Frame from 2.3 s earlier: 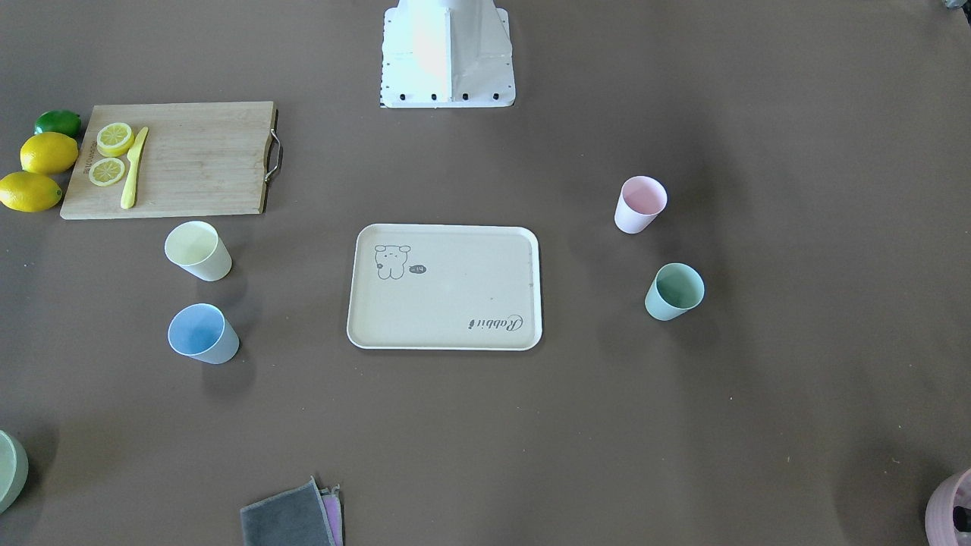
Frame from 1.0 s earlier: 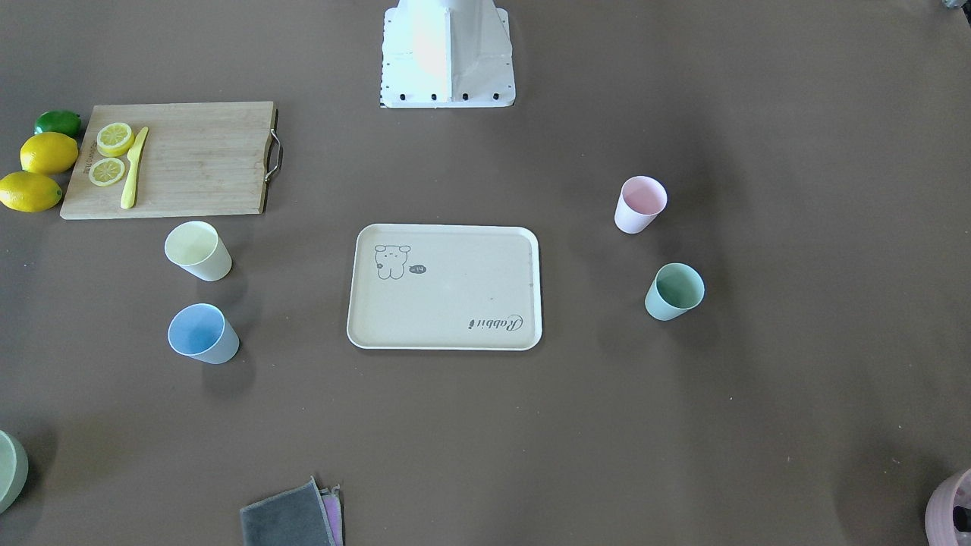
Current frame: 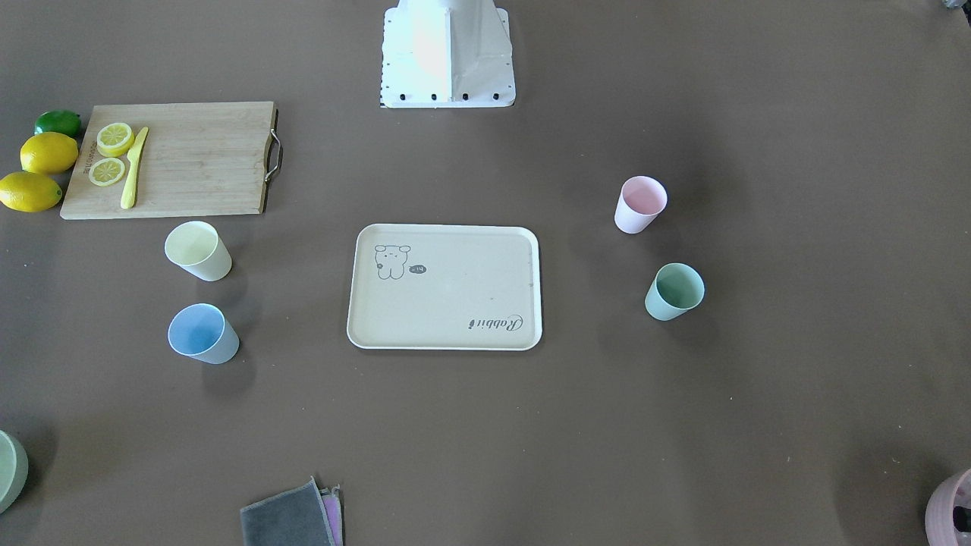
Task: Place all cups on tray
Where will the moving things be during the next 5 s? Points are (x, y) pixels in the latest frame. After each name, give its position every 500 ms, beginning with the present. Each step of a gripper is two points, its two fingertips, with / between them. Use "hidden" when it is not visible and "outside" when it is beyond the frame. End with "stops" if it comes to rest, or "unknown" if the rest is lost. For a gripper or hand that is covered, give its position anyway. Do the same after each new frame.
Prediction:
cream cup: (199, 252) (199, 252) (199, 252) (199, 252) (199, 252) (199, 252) (199, 252) (199, 252) (221, 241) (248, 227) (275, 215)
robot's left gripper: outside outside outside/(931, 229) (911, 243)/(859, 232) (788, 226)/(737, 220) (711, 203)/(663, 197) (709, 201)/(662, 194) (708, 200)/(660, 193) (711, 200)/(663, 191) (713, 203)/(665, 194) (717, 205)/(670, 198)
robot's right gripper: outside outside outside outside (57, 247)/(1, 251) (127, 248)/(71, 253) (185, 250)/(130, 258) (187, 250)/(141, 256) (166, 252)/(163, 252) (176, 228)/(174, 229) (247, 214)/(244, 214)

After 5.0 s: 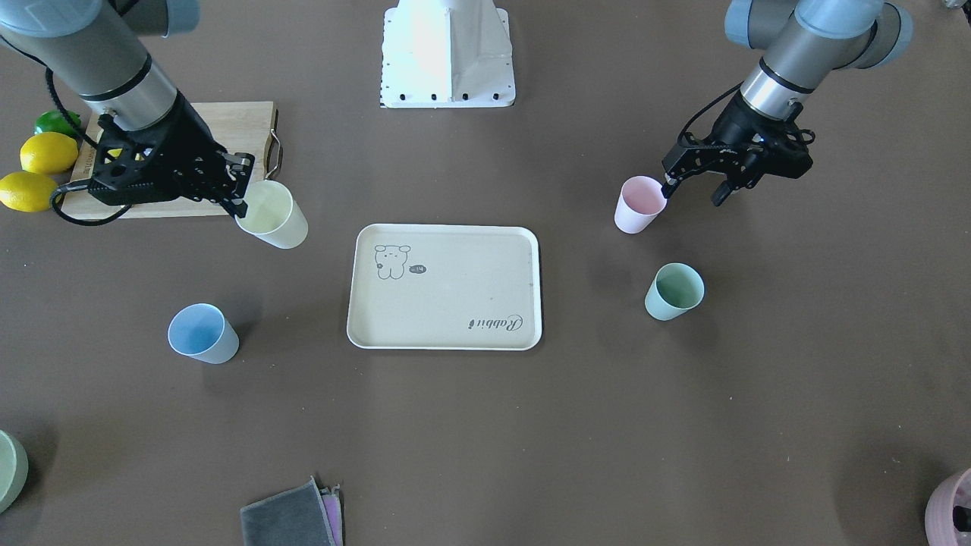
cream cup: (272, 215) (307, 214) (343, 213) (365, 216) (376, 223) (386, 230) stops
pink cup: (639, 205) (639, 205) (639, 205) (626, 210) (603, 219) (579, 228) (545, 232) (508, 235) (484, 239) (490, 247) (490, 247)
robot's left gripper: (718, 205)/(670, 197) (707, 207)/(662, 200) (682, 202)/(642, 195) (654, 202)/(652, 202) (651, 214)/(650, 214) (607, 230)/(605, 230) (546, 238)/(545, 238) (503, 230)/(502, 230) (508, 239)/(506, 239) (526, 243)/(511, 243) (588, 236)/(532, 232)
robot's right gripper: (239, 214)/(236, 215) (305, 211)/(303, 212) (326, 209)/(324, 209) (337, 212)/(335, 212) (359, 223)/(356, 223) (369, 230)/(367, 230) (384, 233)/(346, 233) (345, 248)/(284, 246) (239, 293)/(172, 291) (158, 318)/(89, 318) (171, 333)/(109, 335)

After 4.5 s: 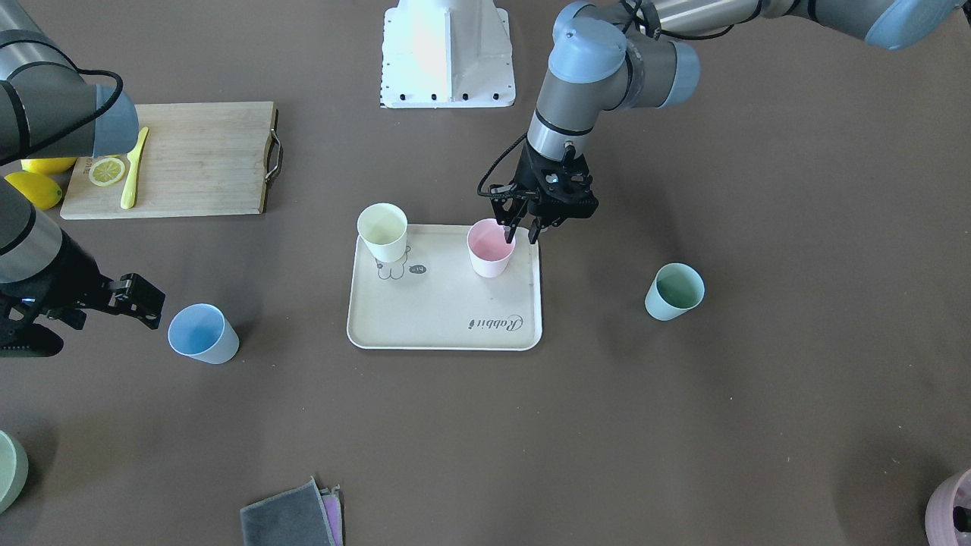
blue cup: (203, 334) (203, 334) (203, 334) (205, 331) (211, 321) (218, 311) (232, 310) (246, 309) (261, 308) (315, 303) (369, 299)
green cup: (674, 291) (674, 291) (674, 291) (674, 291) (674, 291) (673, 291) (666, 290) (659, 289) (651, 288) (590, 283) (530, 277)
robot's left gripper: (530, 242)/(513, 242) (592, 237)/(534, 232) (645, 252)/(582, 245) (722, 287)/(657, 279) (749, 329)/(690, 320) (757, 326)/(700, 317) (727, 311)/(674, 303) (684, 305)/(662, 302) (664, 289)/(662, 289) (580, 287)/(578, 287) (538, 283)/(536, 283)
robot's right gripper: (156, 320)/(87, 320) (175, 333)/(113, 335) (208, 326)/(149, 327) (207, 327)/(188, 327) (194, 316)/(192, 316) (195, 311)/(193, 311) (205, 312)/(203, 312) (220, 311)/(218, 311) (257, 299)/(255, 299) (343, 274)/(341, 274) (370, 290)/(368, 290)

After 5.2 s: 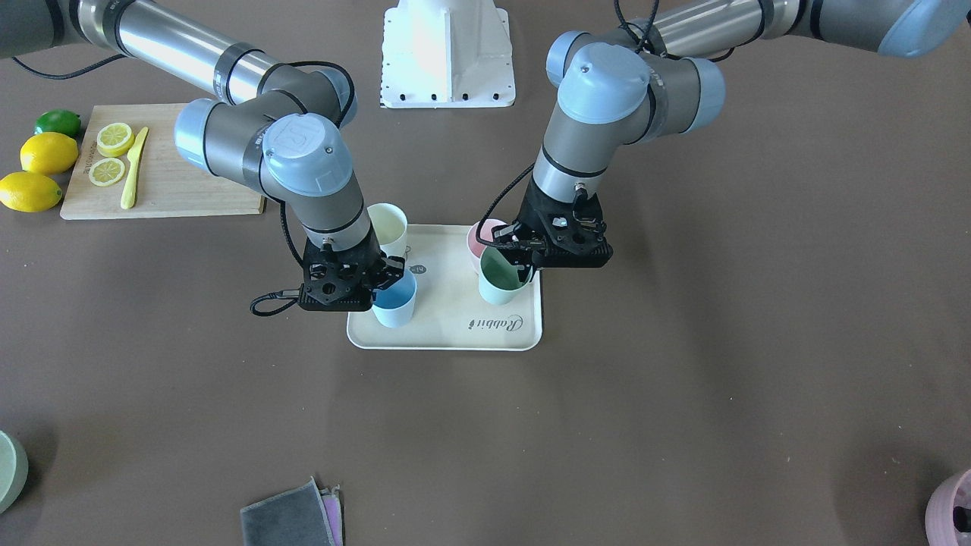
green cup: (502, 275) (500, 282) (497, 289) stops
robot's left gripper: (526, 280)/(524, 280) (511, 284)/(509, 284) (516, 293)/(514, 293) (535, 301)/(509, 301) (616, 300)/(554, 297) (787, 314)/(720, 307) (907, 301)/(846, 296) outside/(935, 272) outside outside outside
robot's right gripper: (372, 296)/(370, 296) (381, 302)/(368, 302) (404, 307)/(349, 302) (391, 315)/(330, 310) (336, 329)/(268, 330) (179, 332)/(107, 338) outside outside outside outside outside

